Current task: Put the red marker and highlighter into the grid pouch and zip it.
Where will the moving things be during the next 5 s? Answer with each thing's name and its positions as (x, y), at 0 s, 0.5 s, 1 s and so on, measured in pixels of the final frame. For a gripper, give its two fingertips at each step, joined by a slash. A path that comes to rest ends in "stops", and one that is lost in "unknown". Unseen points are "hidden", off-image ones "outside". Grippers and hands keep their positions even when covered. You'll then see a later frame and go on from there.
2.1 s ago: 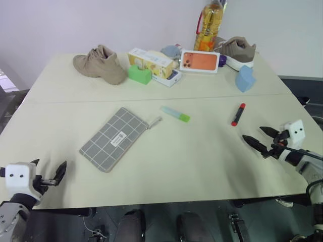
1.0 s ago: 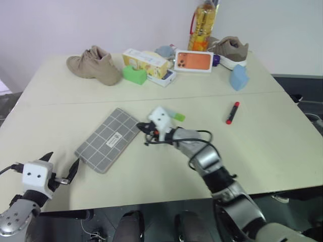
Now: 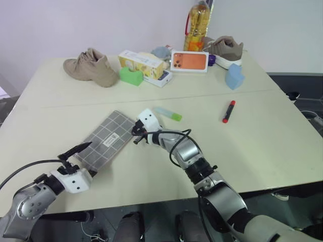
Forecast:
gray grid pouch: (106, 142) (113, 134) (131, 126) (143, 124) (149, 118) (154, 113) (153, 108) (133, 118) (133, 119) (145, 112) (150, 112)
green highlighter: (168, 114) (168, 114) (167, 113) (169, 113) (170, 113) (172, 113) (172, 113) (172, 112) (174, 112) (186, 108) (182, 109)
left gripper: (92, 142)/(99, 169) (107, 145)/(105, 151) (120, 137)/(120, 142) (131, 134)/(131, 139) (138, 127)/(139, 132) (146, 121)/(148, 126) (144, 116)/(147, 121) (126, 127)/(127, 132) (124, 128)/(126, 132) (131, 123)/(134, 126) (136, 124)/(139, 127)
right gripper: (132, 130)/(136, 125) (143, 127)/(149, 119) (159, 122)/(169, 110) (158, 123)/(168, 114) (151, 129)/(156, 123) (143, 135)/(145, 132) (139, 146)/(144, 126) (168, 124)/(178, 112) (174, 118)/(178, 112) (187, 116)/(193, 108) (184, 117)/(191, 109)

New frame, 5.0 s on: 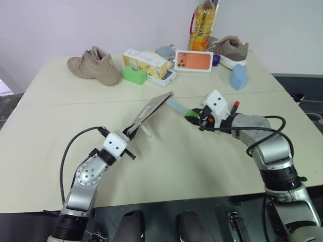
gray grid pouch: (150, 112) (150, 115) (154, 120) (163, 132) (162, 131) (155, 119) (155, 117) (156, 116) (160, 116) (165, 121) (170, 126)
green highlighter: (182, 109) (184, 108) (182, 118) (177, 137) (171, 129) (166, 116) (165, 114) (165, 112) (167, 112) (171, 115) hidden
red and black marker: (233, 112) (233, 112) (233, 112) (233, 112) (233, 113) (235, 113) hidden (208, 104) (190, 114) (183, 123) (177, 129)
left gripper: (136, 124)/(139, 127) (136, 125)/(139, 129) (142, 131)/(143, 135) (152, 143)/(150, 149) (152, 142)/(150, 147) (145, 128)/(147, 132) (145, 126)/(147, 130) (144, 124)/(146, 128) (145, 124)/(147, 127) (152, 128)/(153, 133) (160, 135)/(159, 140)
right gripper: (184, 117)/(191, 109) (186, 116)/(193, 108) (183, 126)/(188, 117) (179, 144)/(181, 130) (188, 143)/(195, 119) (218, 120)/(231, 111) (222, 114)/(228, 111) (212, 111)/(216, 107) (199, 120)/(201, 114) (190, 127)/(191, 121) (180, 132)/(183, 123)

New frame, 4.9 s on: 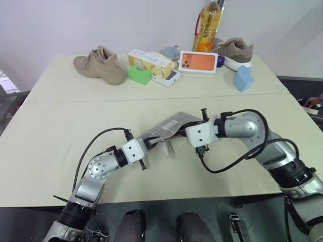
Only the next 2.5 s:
gray grid pouch: (169, 128) (174, 120) (174, 111) (173, 111) (172, 112) (172, 114)
green highlighter: hidden (182, 114) (181, 106) hidden hidden hidden
red and black marker: (178, 131) (176, 122) (175, 110) hidden hidden hidden
left gripper: (160, 137)/(159, 142) (158, 128)/(159, 132) (156, 120)/(159, 123) (155, 120)/(158, 124) (153, 121)/(156, 125) (151, 123)/(154, 126)
right gripper: (178, 133)/(180, 127) (188, 127)/(194, 110) (197, 124)/(203, 106) (203, 113)/(208, 102) (210, 102)/(213, 97) (217, 99)/(219, 96)

